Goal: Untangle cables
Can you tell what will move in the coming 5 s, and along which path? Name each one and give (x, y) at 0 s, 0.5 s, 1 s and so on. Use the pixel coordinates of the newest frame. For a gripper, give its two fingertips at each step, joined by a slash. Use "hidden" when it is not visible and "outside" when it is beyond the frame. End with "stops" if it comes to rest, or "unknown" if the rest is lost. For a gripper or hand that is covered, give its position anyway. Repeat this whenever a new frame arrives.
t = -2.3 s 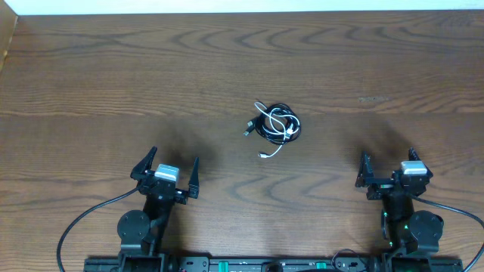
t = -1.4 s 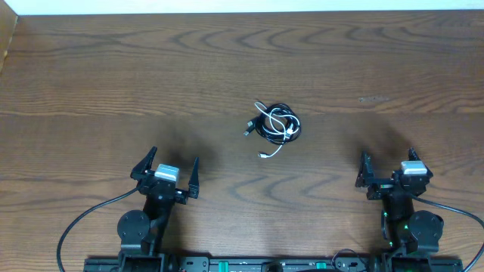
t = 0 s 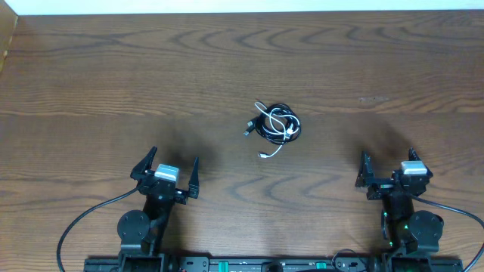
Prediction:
black cable: (276, 124) (276, 124) (276, 124) (276, 124) (276, 124) (276, 124) (276, 124) (276, 125) (277, 128) (277, 131) (275, 136)
white cable: (277, 127) (277, 127) (277, 127) (277, 127) (277, 127) (277, 127) (277, 127) (277, 128) (278, 132) (280, 137) (277, 141)
robot's left gripper: (157, 148)/(197, 159) (157, 148)/(197, 159) (158, 150)/(196, 158) (155, 151)/(194, 155) (154, 147)/(192, 147) (158, 156)/(196, 155) (164, 122)/(200, 117) (208, 104)/(242, 104) (256, 118)/(285, 116) (277, 133)/(297, 132) (277, 148)/(278, 148)
robot's right gripper: (364, 152)/(406, 151) (364, 152)/(407, 151) (364, 150)/(407, 149) (364, 152)/(405, 151) (363, 141)/(403, 142) (358, 140)/(397, 143) (349, 140)/(386, 141) stops

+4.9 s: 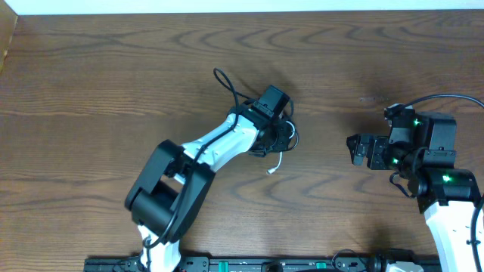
black cable: (278, 134) (274, 149) (271, 158) (269, 159) (267, 159) (268, 152) (267, 154) (268, 153) (279, 160) (283, 158) (284, 156)
white cable: (281, 141) (271, 152) (269, 157) (268, 157) (266, 157) (266, 150) (265, 152) (267, 151) (278, 162) (285, 159) (288, 156)
robot's left gripper: (279, 145)/(281, 145) (278, 150)/(279, 151) (252, 153)/(270, 159) (237, 131)/(256, 134) (238, 142)/(255, 144) (243, 147)/(259, 150) (245, 151)/(262, 153) (257, 145)/(265, 146) (260, 148)/(261, 148) (257, 152)/(265, 153) (269, 160)/(278, 162)
robot's right gripper: (349, 140)/(385, 141) (337, 139)/(370, 139) (305, 148)/(328, 146) (281, 150)/(297, 147) (280, 153)/(280, 153) (278, 140)/(278, 140) (272, 145)/(272, 145) (272, 145)/(272, 145) (297, 164)/(297, 164) (319, 162)/(319, 162) (311, 164)/(311, 164)

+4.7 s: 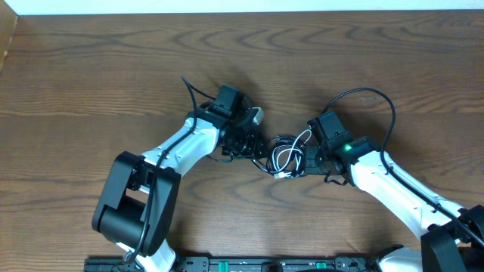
black cable: (284, 156) (284, 156) (284, 156) (285, 158) (275, 155) (268, 157) (267, 162) (277, 164) (293, 148) (281, 142) (283, 147)
white cable: (287, 156) (288, 156) (289, 156) (287, 160) (279, 159) (277, 162) (277, 167) (282, 165) (294, 154) (285, 151) (281, 156)
robot's left gripper: (261, 154)/(270, 155) (270, 159)/(280, 161) (269, 154)/(279, 156) (276, 156)/(278, 157) (271, 148)/(272, 148) (273, 152)/(274, 152) (283, 153)/(284, 153) (273, 153)/(274, 153) (219, 136)/(220, 135) (234, 141)/(242, 141) (265, 147)/(275, 149)
robot's right gripper: (313, 162)/(313, 163) (311, 164)/(311, 164) (312, 166)/(312, 166) (313, 167)/(313, 167) (310, 164)/(313, 165) (282, 155)/(288, 155) (284, 158)/(290, 158) (297, 163)/(297, 163) (324, 159)/(324, 159) (293, 148)/(293, 148) (285, 151)/(285, 151)

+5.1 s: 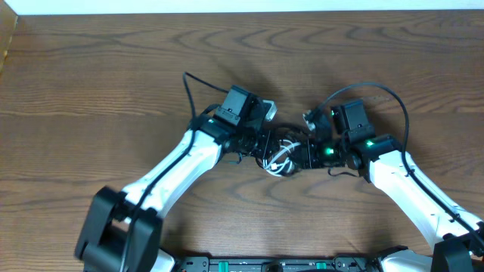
black cable: (283, 148) (292, 159) (293, 161) (301, 162) (309, 163) (318, 164) (289, 143) (296, 147) (303, 152) stops
white cable: (281, 158) (290, 169) (293, 172) (298, 172) (304, 171) (309, 171) (295, 154) stops
robot's left gripper: (269, 145)/(279, 148) (271, 153)/(282, 155) (276, 160)/(287, 164) (244, 165)/(255, 169) (216, 160)/(227, 161) (195, 145)/(207, 144) (223, 134)/(236, 133) (272, 156)/(284, 159) (283, 162)/(295, 167) (279, 161)/(292, 165) (264, 162)/(278, 166)
robot's right gripper: (291, 157)/(291, 157) (316, 168)/(316, 168) (317, 170)/(317, 170) (330, 177)/(330, 177) (364, 173)/(364, 173) (368, 168)/(368, 168) (312, 151)/(312, 151) (307, 155)/(308, 155) (337, 168)/(347, 170) (323, 162)/(334, 163) (306, 161)/(317, 160)

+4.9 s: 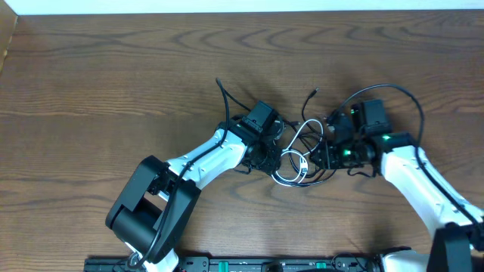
black cable: (304, 153) (305, 153) (304, 146) (315, 139) (320, 145) (324, 147) (325, 145) (324, 145) (317, 145) (299, 146) (282, 155)
white cable: (296, 156) (293, 156) (289, 144) (302, 130) (313, 136) (318, 138) (318, 138) (317, 137) (306, 138) (254, 131) (225, 135)
robot's left gripper: (265, 162)/(279, 167) (262, 163)/(277, 167) (260, 166)/(275, 170) (260, 166)/(274, 171) (252, 163)/(267, 166) (275, 150)/(290, 154) (295, 146)/(311, 153) (300, 139)/(313, 143) (274, 131)/(275, 131) (186, 111)/(188, 111) (145, 115)/(146, 114)
robot's right gripper: (310, 158)/(320, 158) (305, 167)/(305, 167) (304, 129)/(304, 129) (326, 98)/(326, 98) (352, 94)/(352, 94) (340, 99)/(340, 99) (339, 100)/(339, 100) (338, 100)/(338, 100) (352, 112)/(352, 112) (381, 121)/(381, 121) (446, 133)/(446, 133)

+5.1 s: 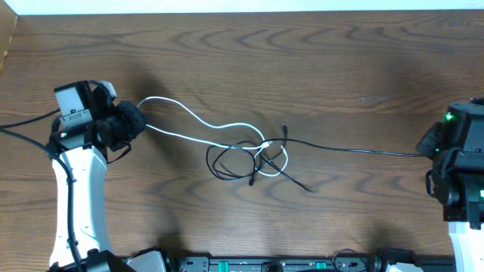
black cable: (278, 157) (281, 153) (278, 147) (278, 147) (278, 147) (278, 147) (277, 141) (277, 141) (288, 138) (311, 133) (324, 134)
white cable: (220, 137) (208, 137) (229, 145) (237, 150) (237, 150) (237, 150) (237, 150) (237, 151) (250, 147) (271, 141) (278, 144)
robot's left gripper: (142, 116)/(143, 115) (133, 119)/(134, 118) (191, 121)/(192, 120) (218, 140)/(219, 140) (215, 141)/(216, 141) (215, 142)/(216, 142) (215, 145)/(216, 145) stops
robot's right gripper: (455, 136)/(455, 136) outside (427, 113)/(451, 128) (374, 120)/(395, 130) (338, 121)/(351, 127) (318, 112)/(328, 124) (325, 96)/(332, 108) (330, 101)/(330, 101) (370, 71)/(370, 71) outside outside

